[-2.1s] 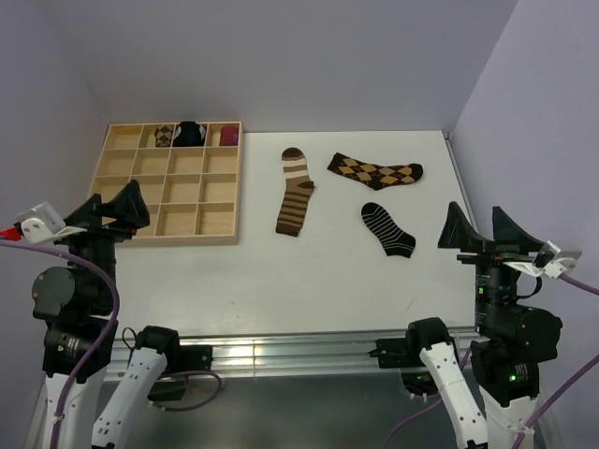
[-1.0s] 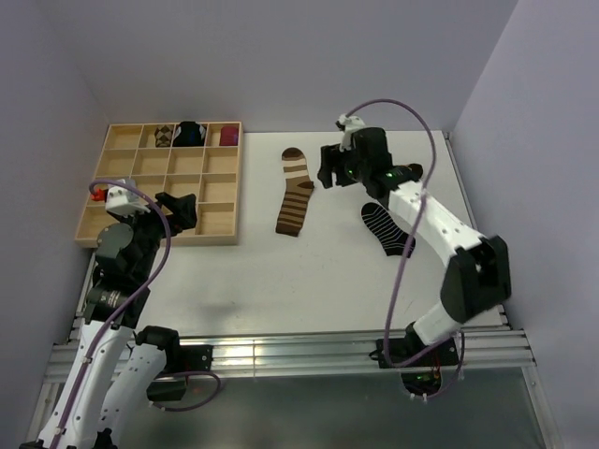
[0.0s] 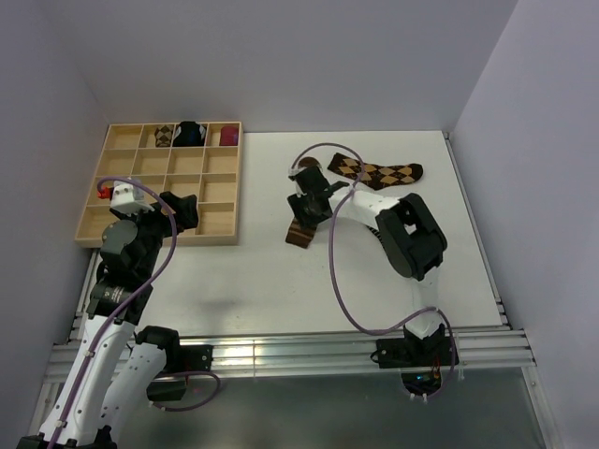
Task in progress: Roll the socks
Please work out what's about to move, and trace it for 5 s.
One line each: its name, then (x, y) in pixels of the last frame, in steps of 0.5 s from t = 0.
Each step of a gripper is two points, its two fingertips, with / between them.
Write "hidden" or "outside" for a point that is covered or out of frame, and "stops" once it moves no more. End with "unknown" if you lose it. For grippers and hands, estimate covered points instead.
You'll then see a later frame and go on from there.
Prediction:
brown striped sock: (306, 202) (307, 209) (307, 217) (308, 222) (306, 222) (304, 222) (303, 222) stops
robot's left gripper: (161, 202)/(193, 195) (160, 202)/(193, 195) (159, 202)/(192, 195) (159, 203)/(192, 196) (159, 203)/(192, 196) (159, 203)/(192, 196) (159, 203)/(192, 196) (164, 205)/(195, 196) (193, 219)/(221, 210) (227, 248)/(253, 234) (240, 259)/(257, 243)
robot's right gripper: (301, 227)/(314, 221) (290, 245)/(305, 239) (283, 256)/(294, 247) (284, 273)/(294, 261) (285, 274)/(294, 262) (284, 275)/(291, 264) (284, 267)/(288, 261) (285, 264)/(285, 264) (277, 264)/(277, 264) stops

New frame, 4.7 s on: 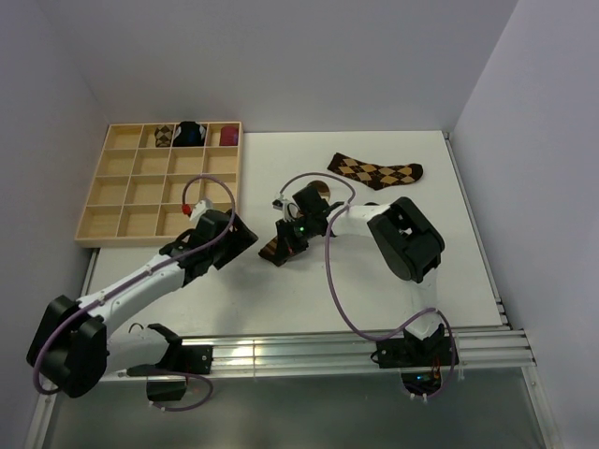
robot's left gripper: (234, 254)/(255, 237) (246, 252)/(261, 239) (253, 256)/(264, 246) (256, 256)/(261, 251) stops
robot's right gripper: (274, 261)/(274, 261) (274, 262)/(274, 262) (274, 262)/(274, 262) (273, 262)/(273, 262) (274, 263)/(278, 262) (271, 263)/(277, 258) (270, 266)/(277, 261) (271, 270)/(278, 263) (265, 270)/(273, 261) (268, 270)/(275, 262) (270, 267)/(274, 262)

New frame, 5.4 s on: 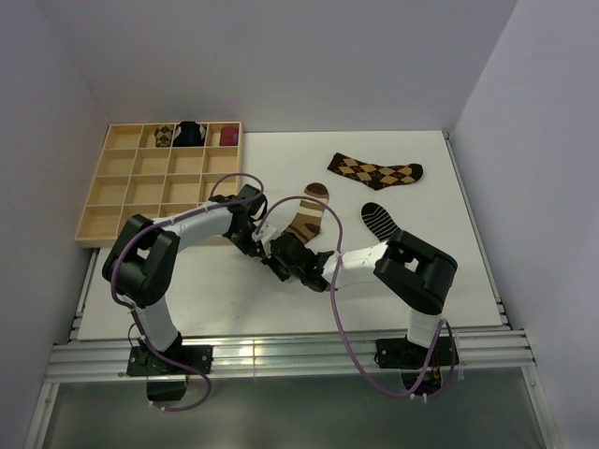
robot's left gripper: (260, 255)/(262, 252) (249, 249)/(261, 235) (244, 260)/(253, 248) (255, 262)/(260, 255) (261, 261)/(266, 254) (265, 256)/(270, 249) (269, 252)/(271, 249) stops
robot's right gripper: (272, 264)/(272, 264) (274, 262)/(274, 262) (277, 260)/(277, 260) (278, 261)/(278, 261) (279, 260)/(279, 260) (279, 260)/(279, 260) (277, 258)/(282, 259) (290, 251)/(299, 248) (282, 253)/(284, 251) (280, 259)/(283, 257) (283, 258)/(287, 255)

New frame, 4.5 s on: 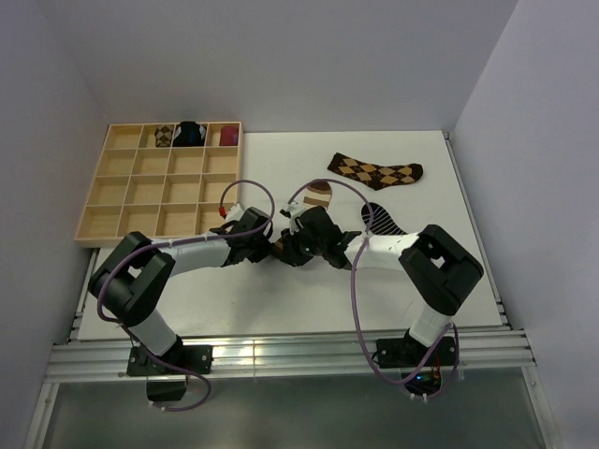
robot's left gripper: (270, 252)/(272, 250) (270, 252)/(272, 250) (270, 252)/(272, 250) (268, 253)/(273, 249) (257, 253)/(267, 243) (263, 252)/(274, 241) (269, 253)/(279, 244) (275, 250)/(278, 247) stops
robot's right gripper: (280, 258)/(283, 257) (283, 258)/(287, 255) (280, 262)/(285, 259) (283, 258)/(283, 258) (287, 256)/(287, 256) (288, 259)/(288, 259) (289, 259)/(289, 259) (290, 257)/(291, 258) (290, 256)/(300, 254) (292, 262)/(302, 256) (287, 260)/(294, 255)

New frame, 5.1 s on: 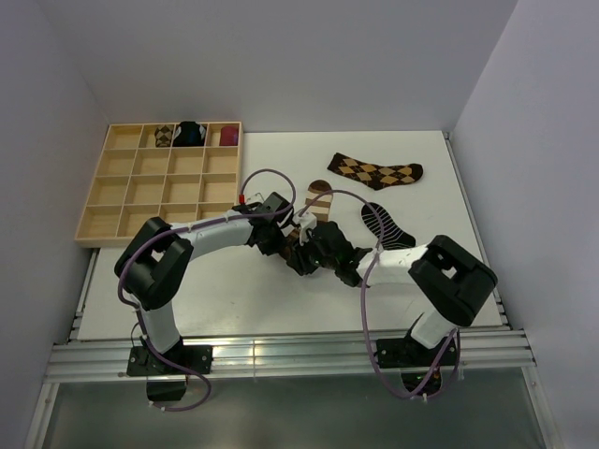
robot's left gripper: (278, 250)/(281, 249) (277, 250)/(281, 248) (269, 250)/(281, 242) (263, 251)/(280, 238) (269, 254)/(284, 242) (275, 253)/(284, 246) (281, 249)/(283, 248) (279, 247)/(282, 246) (279, 247)/(281, 246) (279, 247)/(281, 246) (265, 243)/(277, 237)

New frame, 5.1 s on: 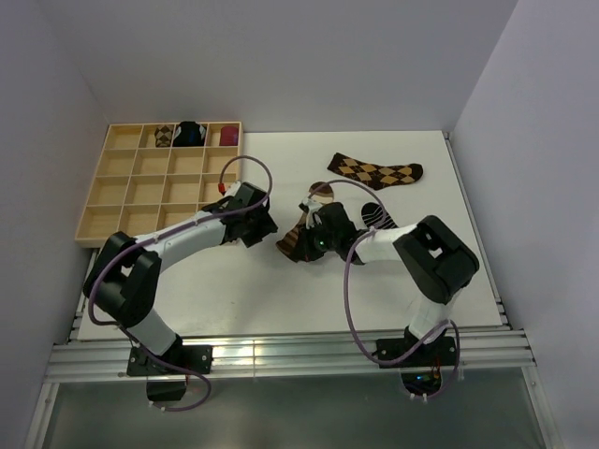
robot's left gripper: (262, 239)/(275, 230) (264, 241)/(278, 231) (272, 245)/(285, 236) (273, 249)/(284, 241) (274, 249)/(283, 243) (279, 247)/(283, 244) (279, 246)/(282, 244) stops
robot's right gripper: (291, 255)/(291, 255) (293, 256)/(293, 256) (293, 256)/(293, 256) (293, 256)/(293, 256) (293, 256)/(293, 256) (293, 255)/(294, 256) (296, 250)/(303, 250) (290, 258)/(300, 252) (284, 261)/(295, 253) (282, 257)/(292, 248) (283, 261)/(290, 255)

